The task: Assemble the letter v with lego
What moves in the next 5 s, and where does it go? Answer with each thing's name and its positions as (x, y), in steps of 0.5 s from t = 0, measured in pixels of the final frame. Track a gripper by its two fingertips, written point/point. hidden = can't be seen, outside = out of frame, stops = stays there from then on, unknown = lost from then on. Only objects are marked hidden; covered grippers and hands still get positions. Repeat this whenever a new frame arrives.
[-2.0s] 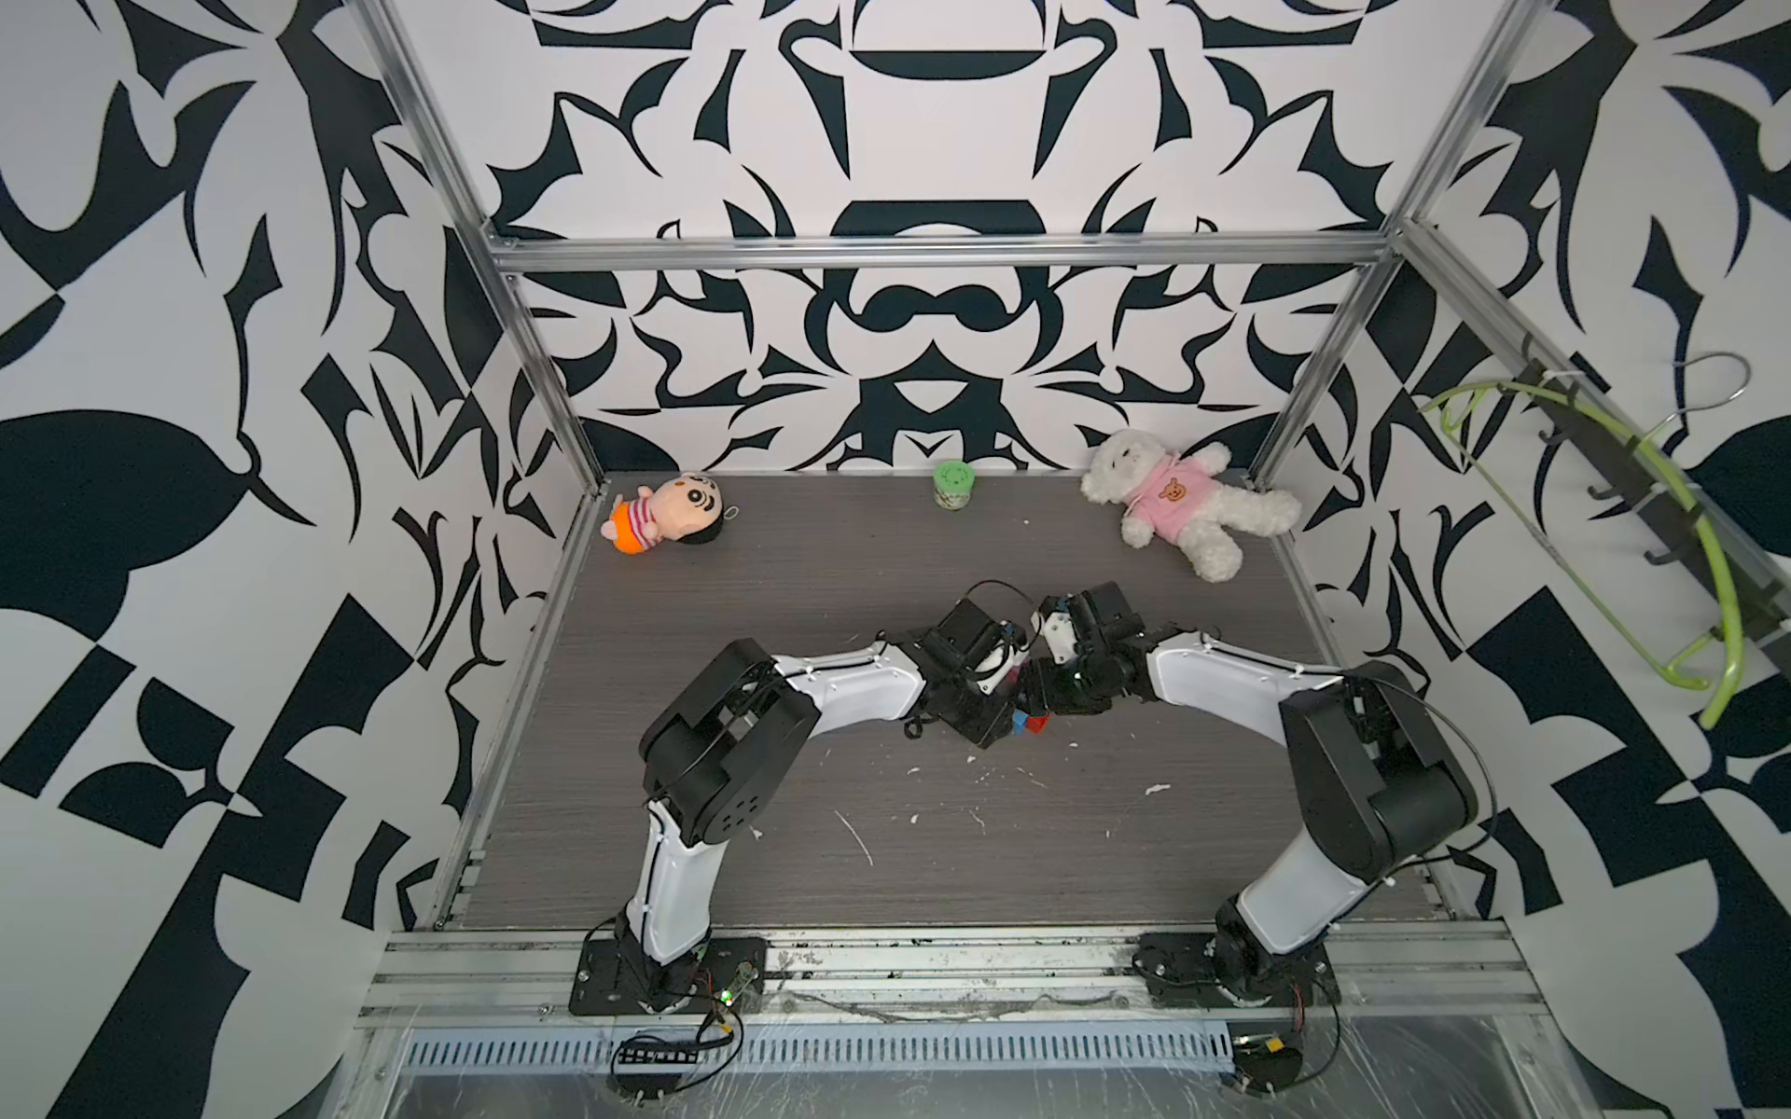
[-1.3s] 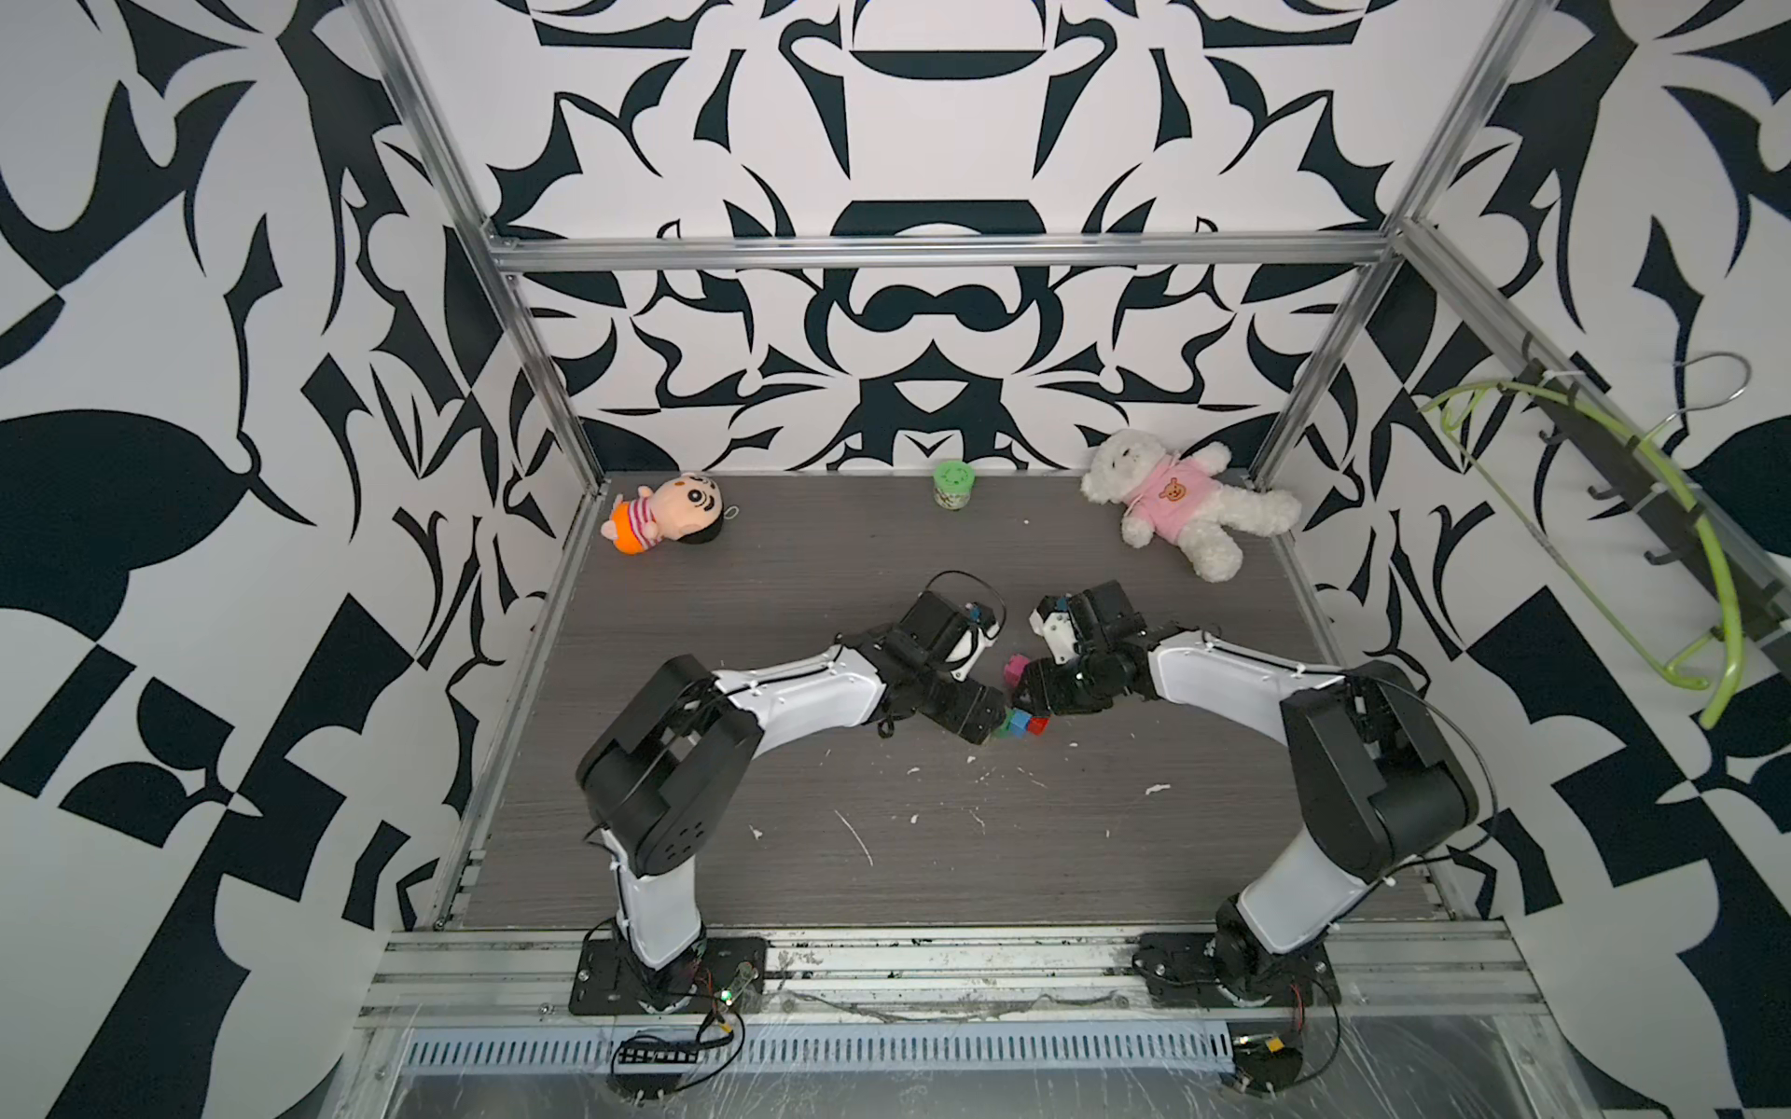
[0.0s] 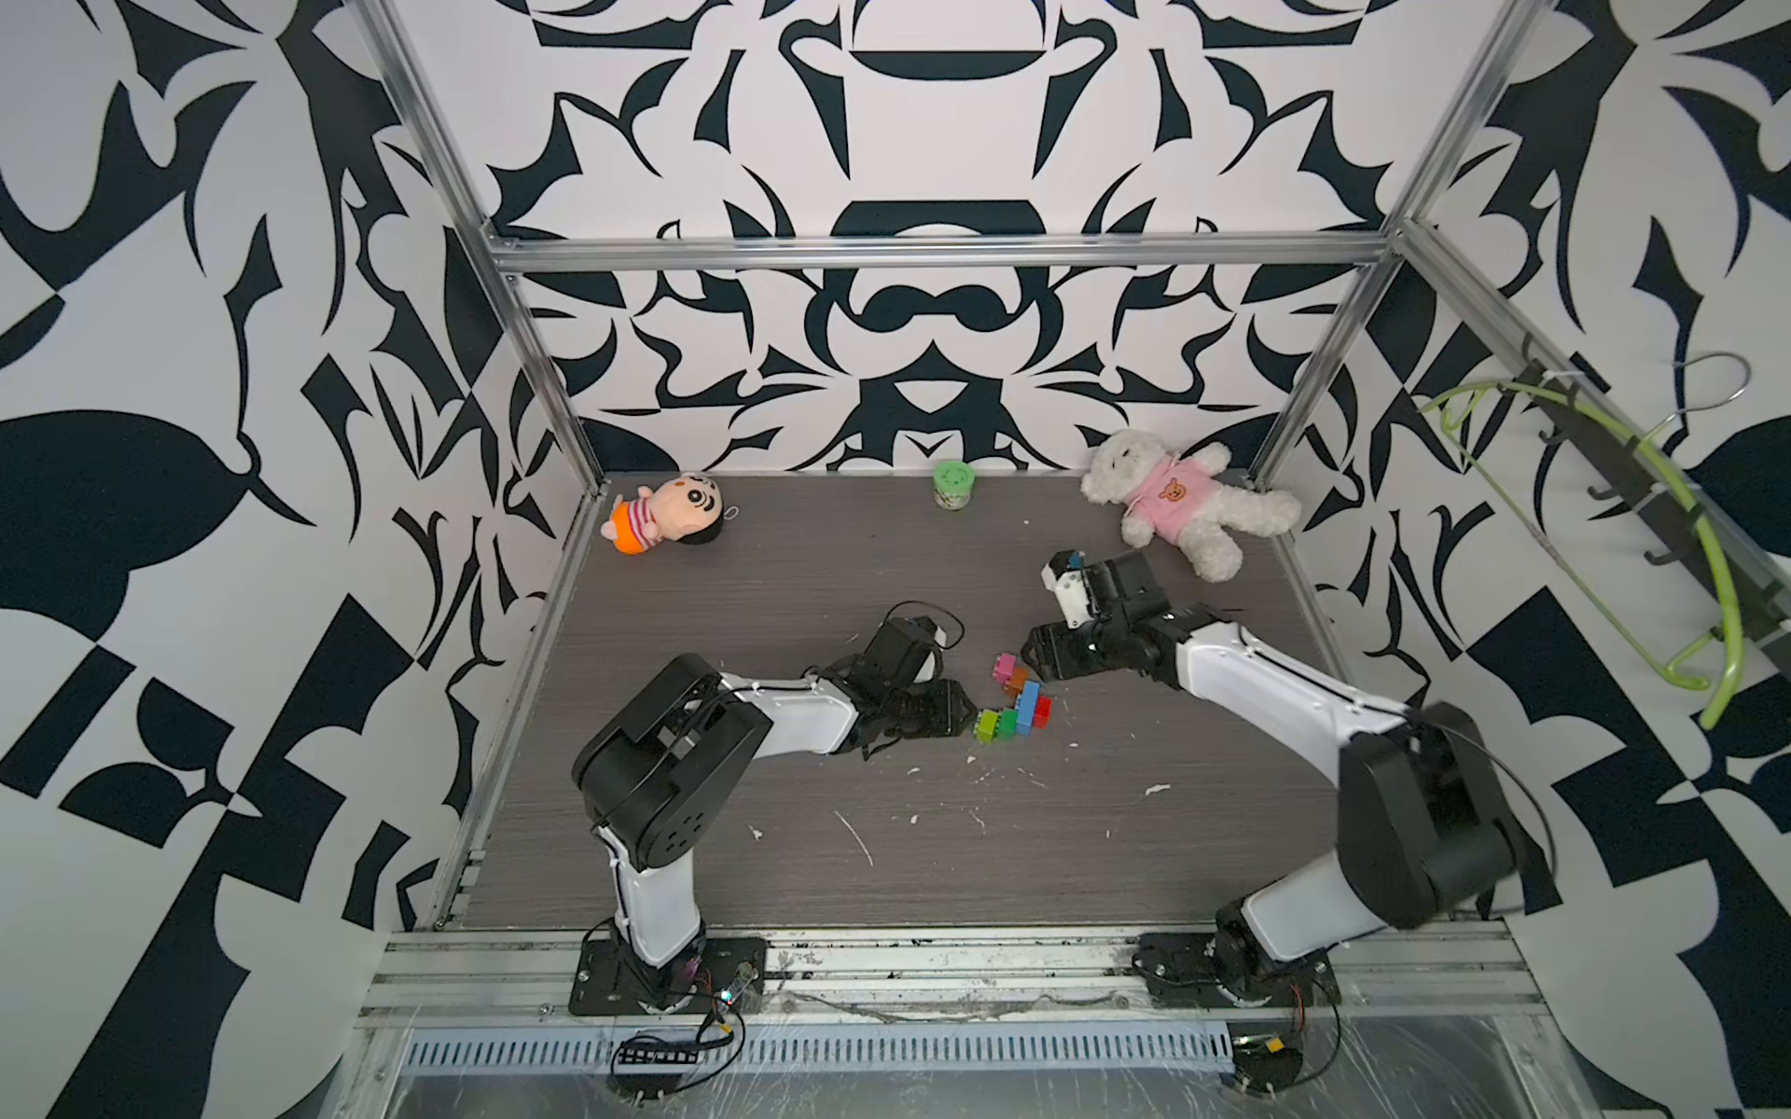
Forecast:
right gripper: (1033, 677)/(1021, 655) (1026, 724)/(1018, 701) (1021, 759)/(1015, 737) (1019, 751)/(1013, 731) stops

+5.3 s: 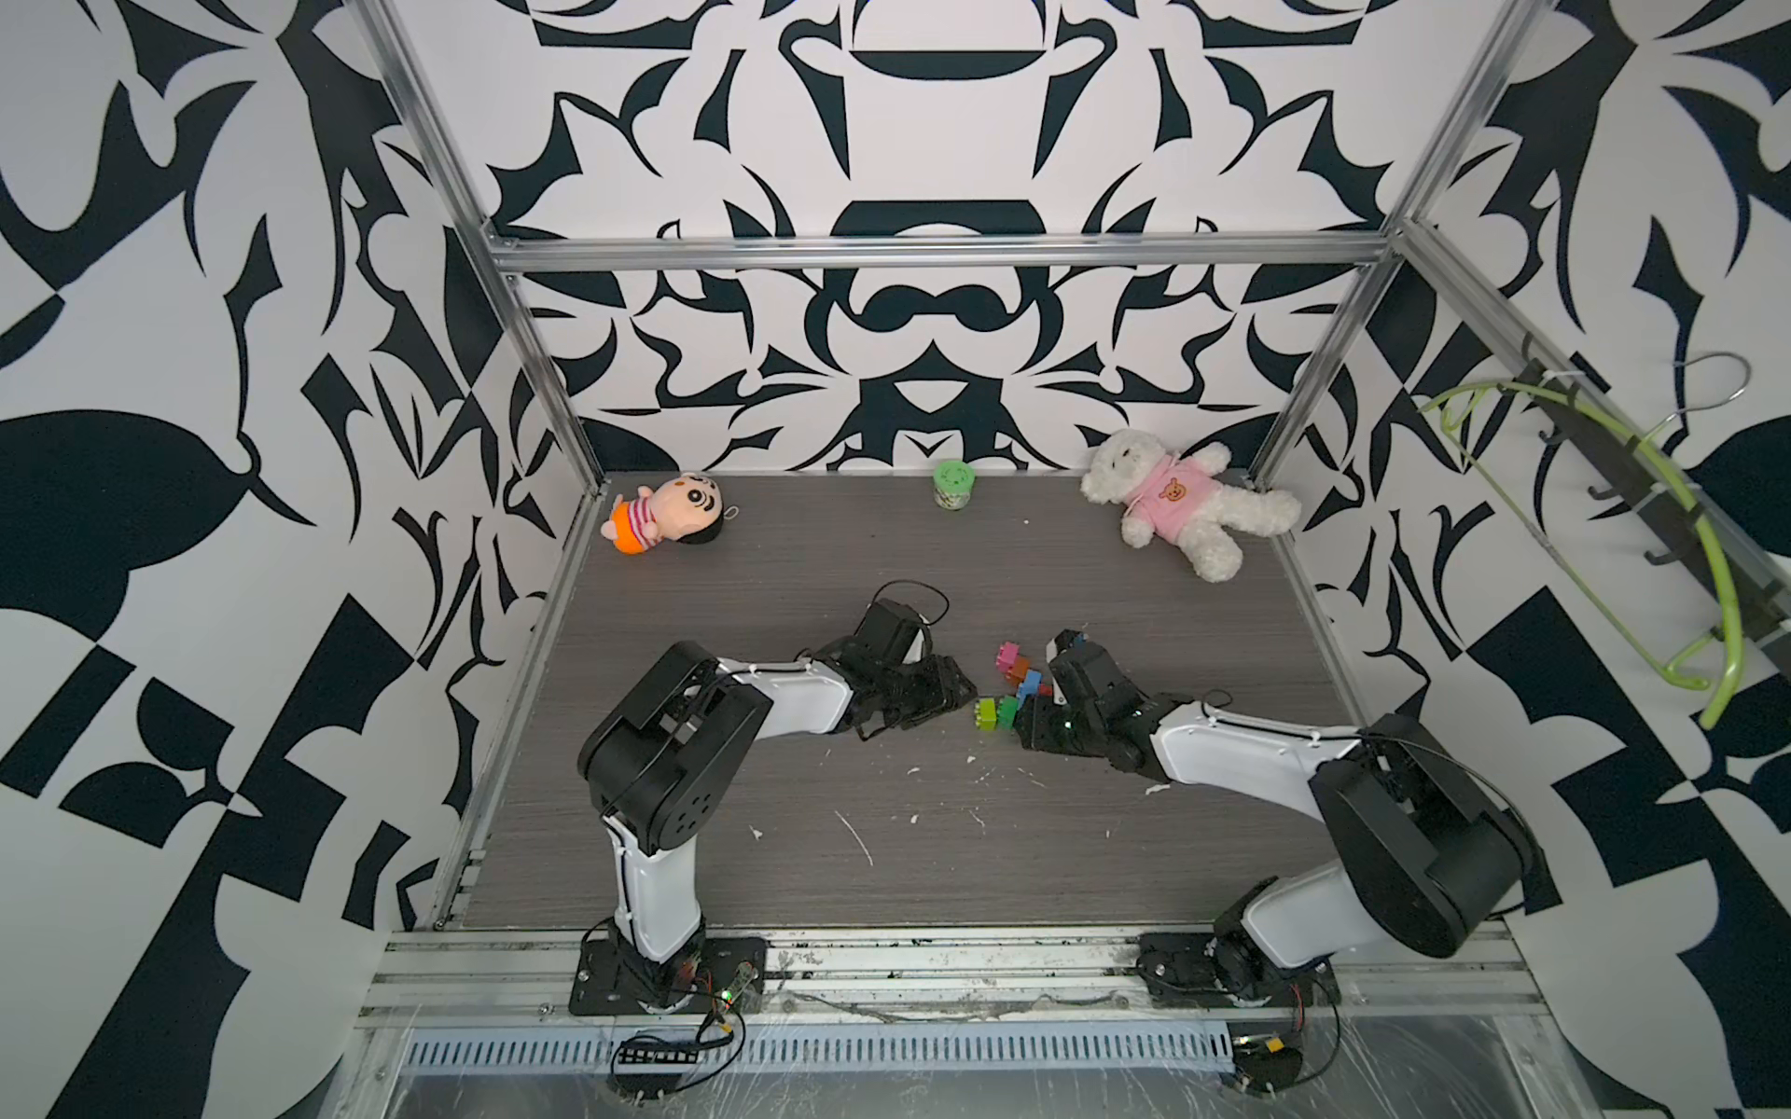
right gripper: (1019, 741)/(1016, 719) (1016, 730)/(1013, 707) (1025, 723)/(1020, 700) (1027, 722)/(1021, 699) (1025, 722)/(1018, 701) (1043, 720)/(1033, 700) (1038, 682)/(1029, 664) (1017, 662)/(1010, 644) (1009, 666)/(1001, 650) stops

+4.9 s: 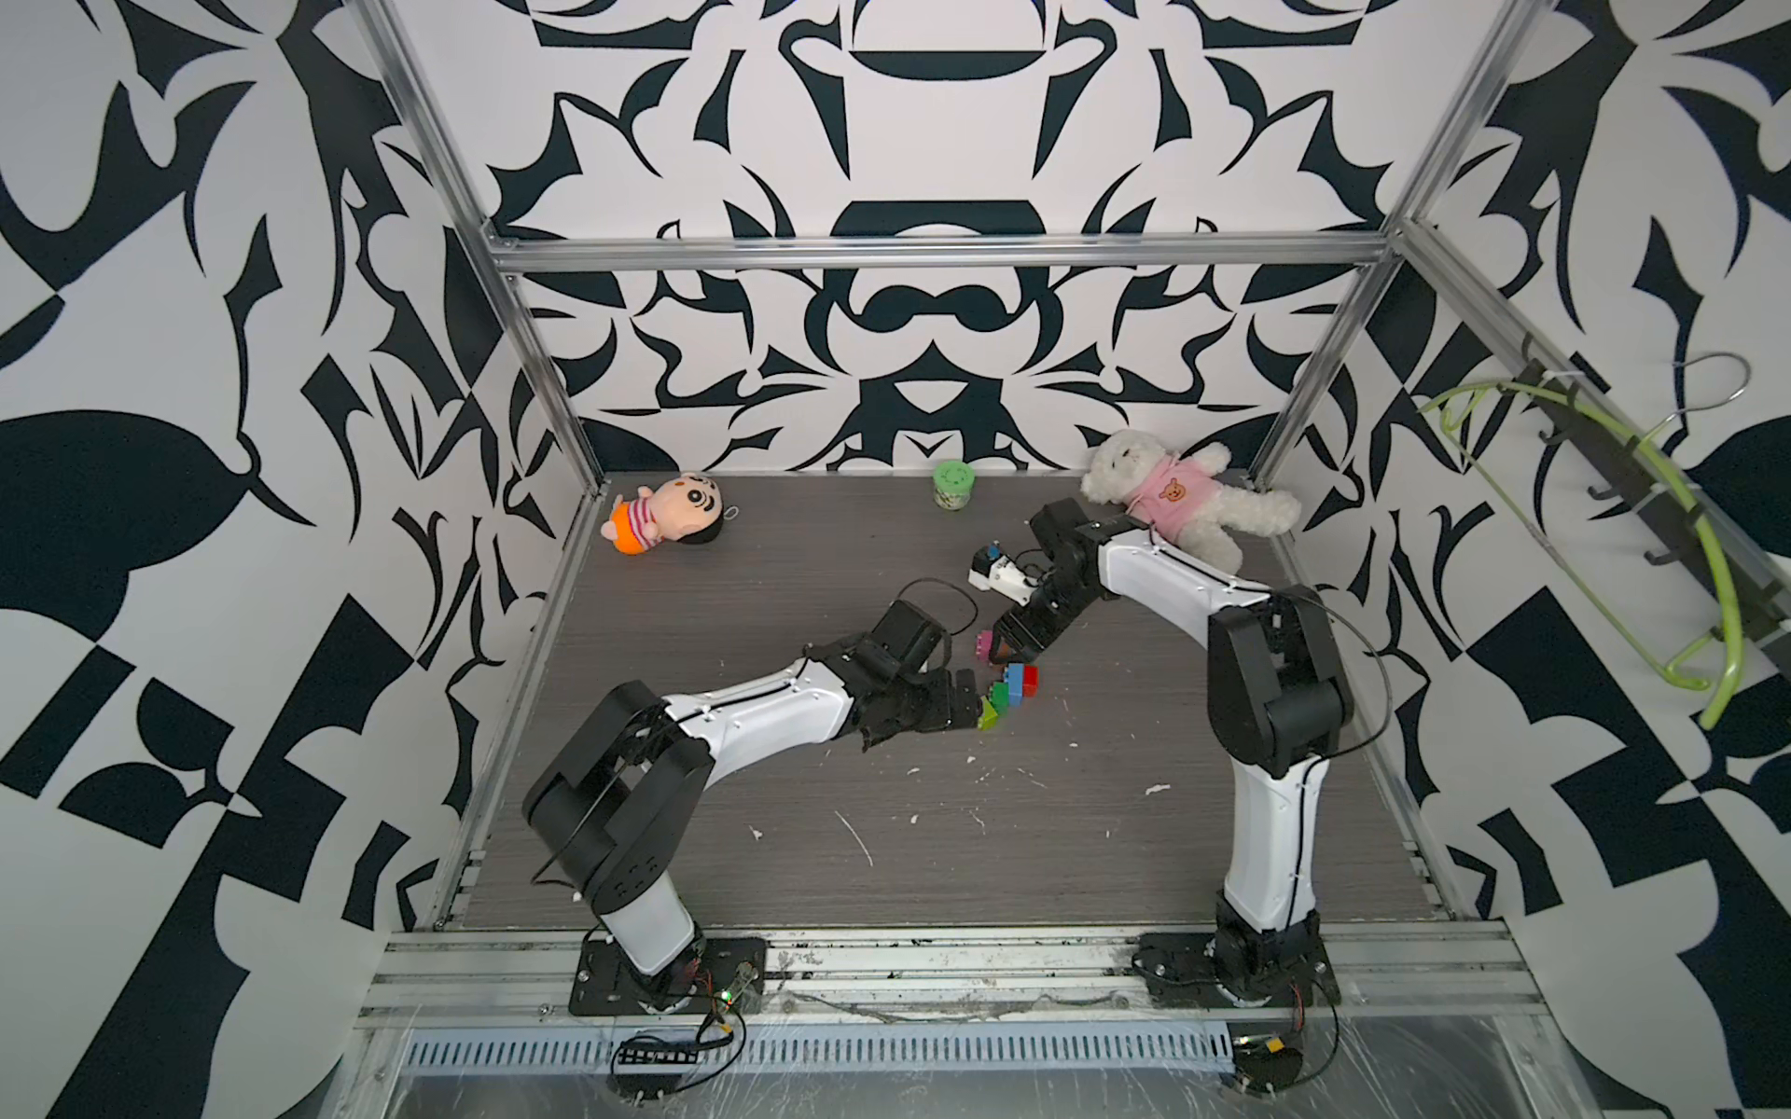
left gripper: (977, 727)/(982, 697) (994, 724)/(997, 694) (1011, 721)/(1011, 690) (1024, 716)/(1021, 688) stops
right gripper: (1002, 666)/(988, 655) (1031, 680)/(1020, 667) (1059, 694)/(1051, 679) (1077, 713)/(1072, 699) stops

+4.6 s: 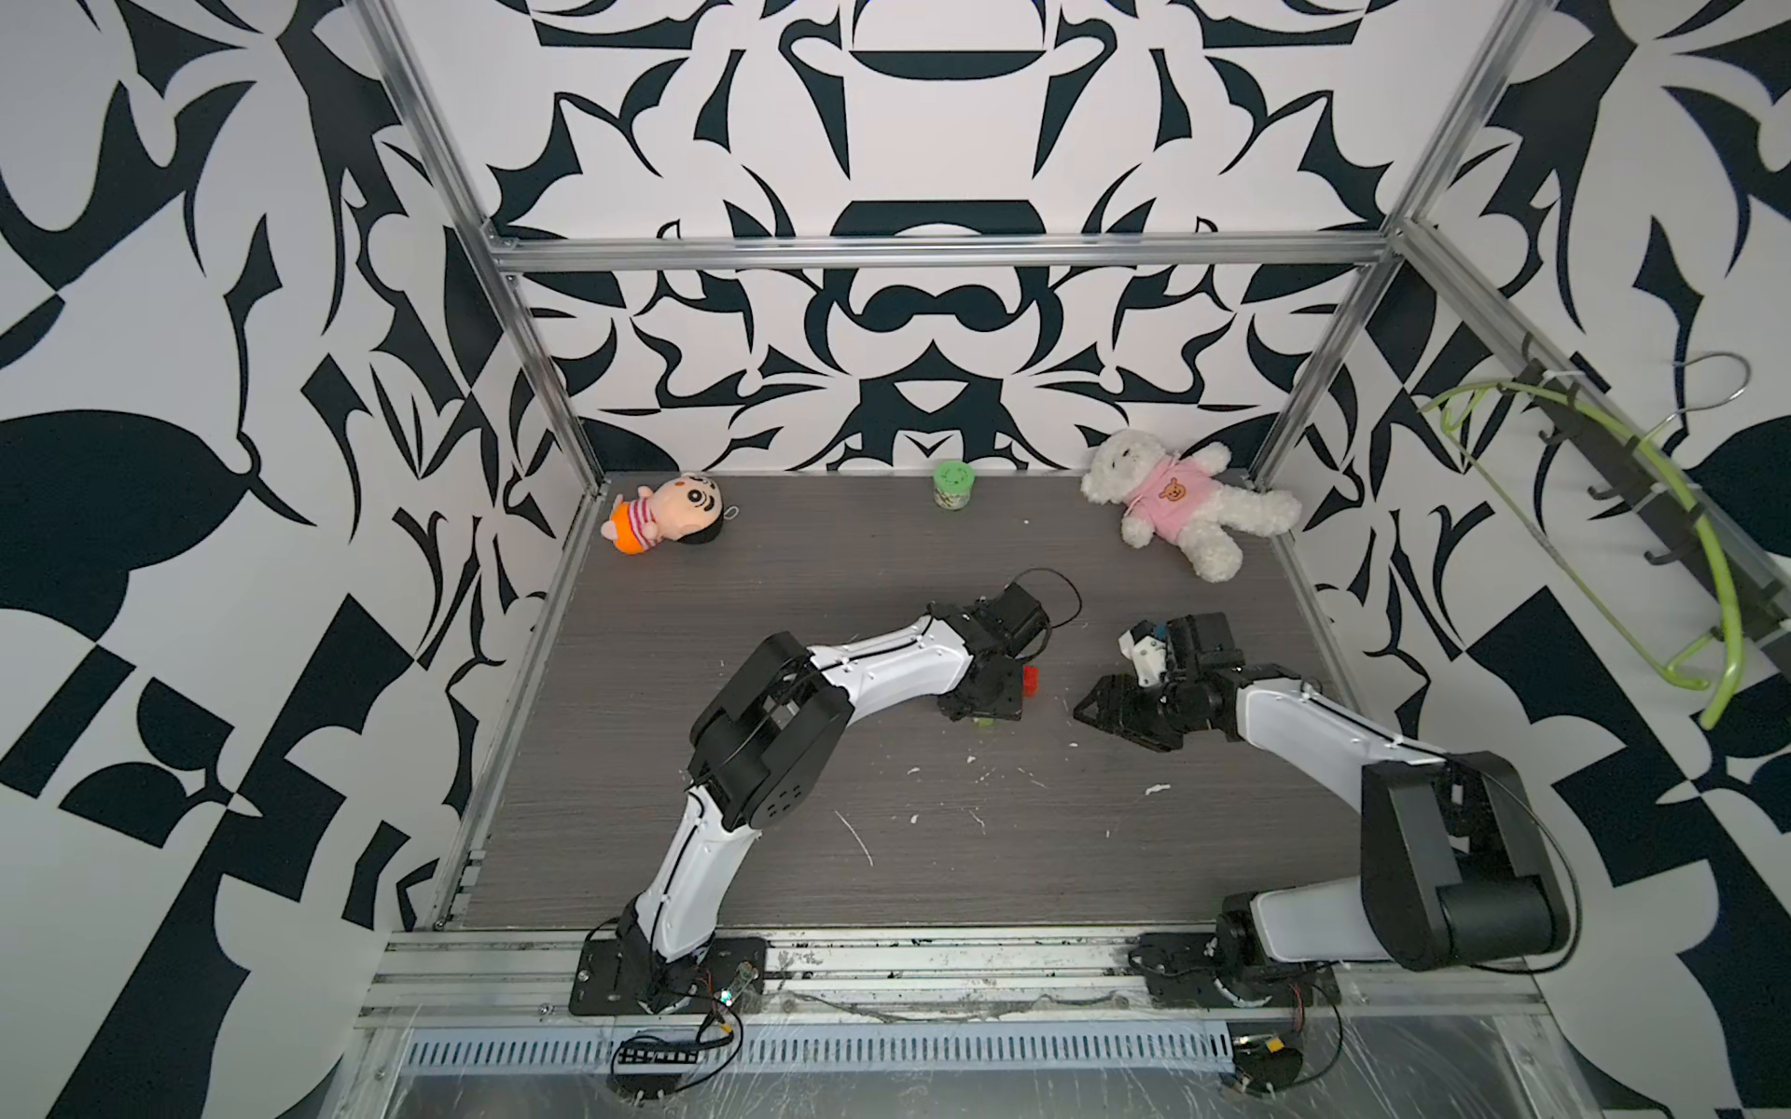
left gripper: (1019, 719)/(1021, 691) (1021, 719)/(1027, 691) (993, 713)/(999, 685) (962, 682)/(965, 654) (936, 682)/(937, 654) stops
right gripper: (1077, 719)/(1072, 705) (1077, 719)/(1072, 705) (1072, 719)/(1066, 702) (1009, 727)/(998, 707) (976, 722)/(965, 705) (943, 730)/(931, 713) (1001, 711)/(992, 690) (1004, 744)/(993, 722) (983, 752)/(973, 730) (983, 728)/(973, 705) (1019, 699)/(1007, 676)

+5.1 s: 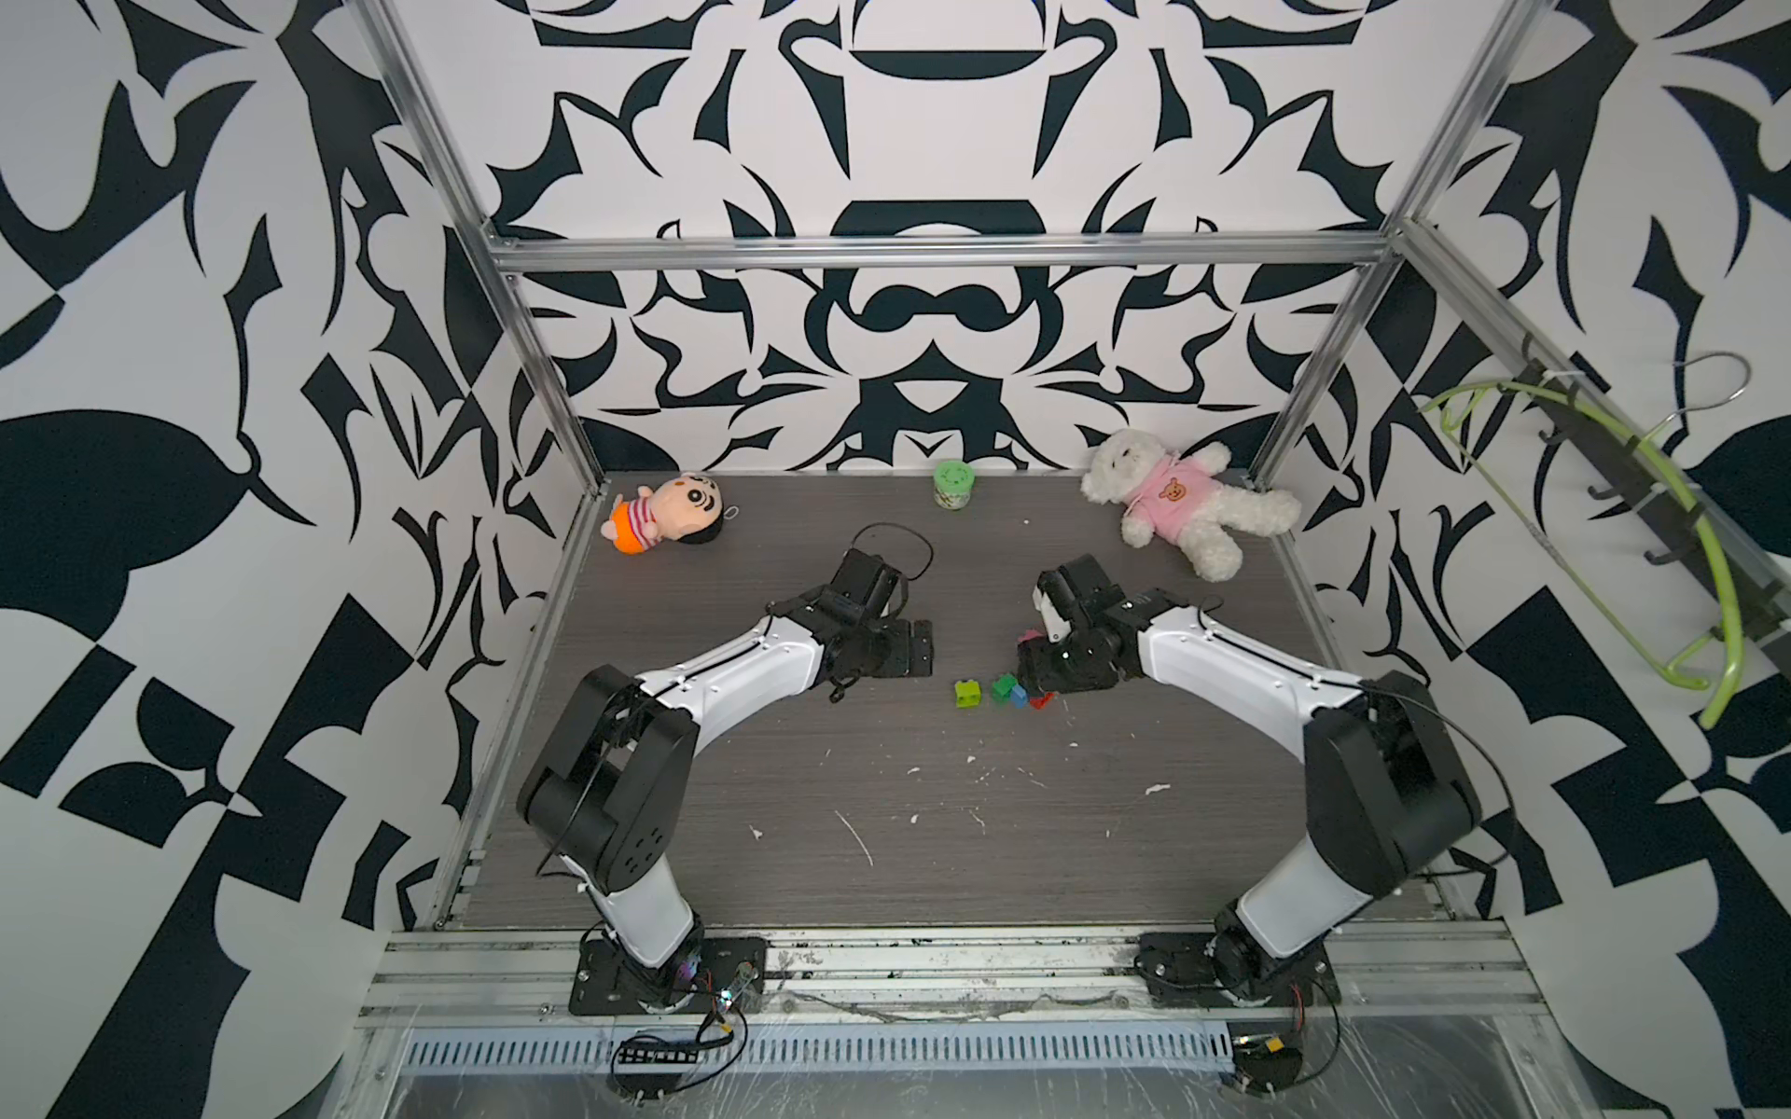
left gripper: (932, 674)/(932, 643) (936, 672)/(936, 641) (949, 671)/(955, 642) (975, 675)/(984, 649) (998, 680)/(1009, 658) (1006, 687)/(1018, 668) (1006, 688)/(1017, 668) (998, 680)/(1011, 658) (977, 676)/(994, 656) (972, 685)/(990, 662) (979, 700)/(998, 674)
right gripper: (1027, 694)/(1016, 671) (1025, 692)/(1016, 669) (1036, 706)/(1028, 684) (1050, 733)/(1042, 711) (1045, 759)/(1036, 738) (1027, 741)/(1019, 722) (1019, 732)/(1010, 712) (1013, 725)/(1005, 705) (1016, 725)/(1007, 705) stops

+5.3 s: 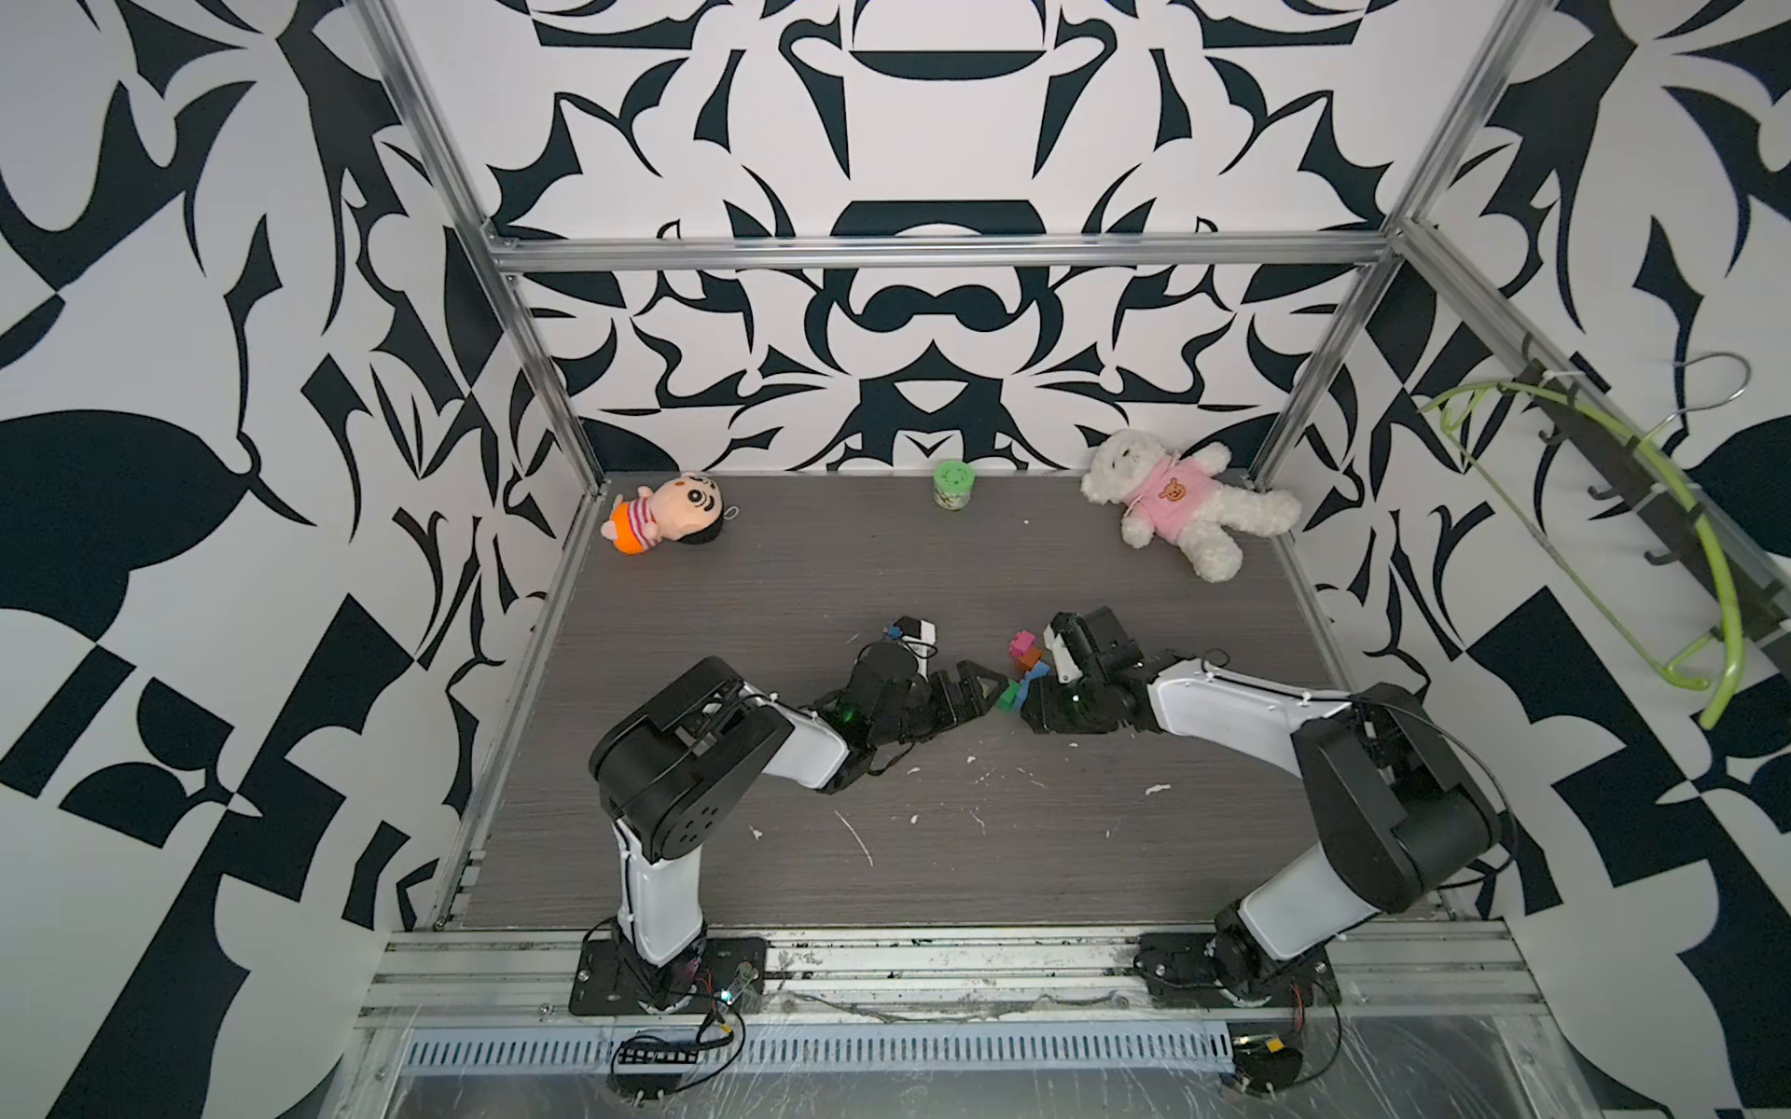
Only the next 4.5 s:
left gripper: (991, 708)/(1007, 680) (995, 706)/(1014, 678) (992, 702)/(1011, 674) (988, 688)/(1006, 664) (1006, 679)/(1021, 657) (1013, 675)/(1029, 655) (1011, 672)/(1028, 652) (1008, 676)/(1025, 656) (990, 674)/(1008, 656) (949, 646)/(968, 625)

